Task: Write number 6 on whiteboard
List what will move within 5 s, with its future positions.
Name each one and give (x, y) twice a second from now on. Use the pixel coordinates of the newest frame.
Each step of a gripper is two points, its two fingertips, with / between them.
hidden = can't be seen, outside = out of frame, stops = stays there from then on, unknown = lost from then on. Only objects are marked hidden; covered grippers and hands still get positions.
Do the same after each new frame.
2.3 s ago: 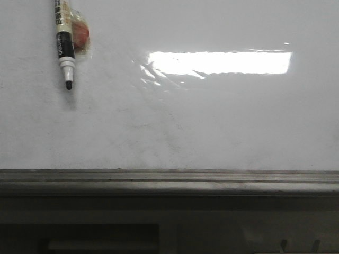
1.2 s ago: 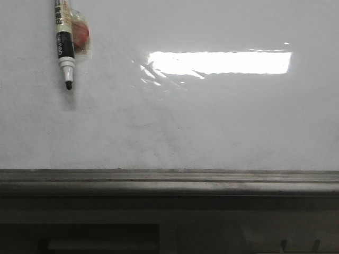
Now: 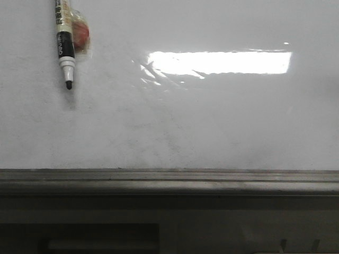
whiteboard marker with taped red magnet: (68, 37) (68, 37) (68, 37) (70, 37) (82, 36) (125, 42) (185, 53) (195, 45) (226, 32) (238, 17) (222, 6)
left gripper: outside outside (58, 26)/(18, 45) (90, 46)/(56, 58) (87, 63)/(74, 60) (112, 88)/(97, 79) (161, 110)/(144, 97) (176, 96)/(158, 85) (149, 41)/(116, 38) outside outside
right gripper: outside outside outside outside outside outside (264, 21)/(267, 0) (234, 24)/(228, 2) outside outside outside

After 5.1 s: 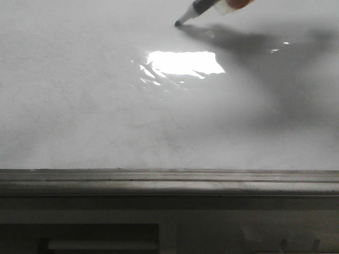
whiteboard marker with taped red magnet: (218, 3) (231, 48) (200, 39) (207, 29) (210, 21) (212, 23) (145, 14) (70, 26) (68, 39) (75, 41) (74, 41)
left gripper: outside outside outside (193, 5)/(177, 34) (225, 38)/(192, 37) (225, 46)/(199, 41) (172, 11)/(150, 11) (88, 28)/(74, 33) (82, 49)/(69, 54) outside outside
right gripper: outside (262, 28)/(249, 18) (231, 23)/(218, 12) outside outside outside (307, 0)/(313, 0) outside outside outside outside

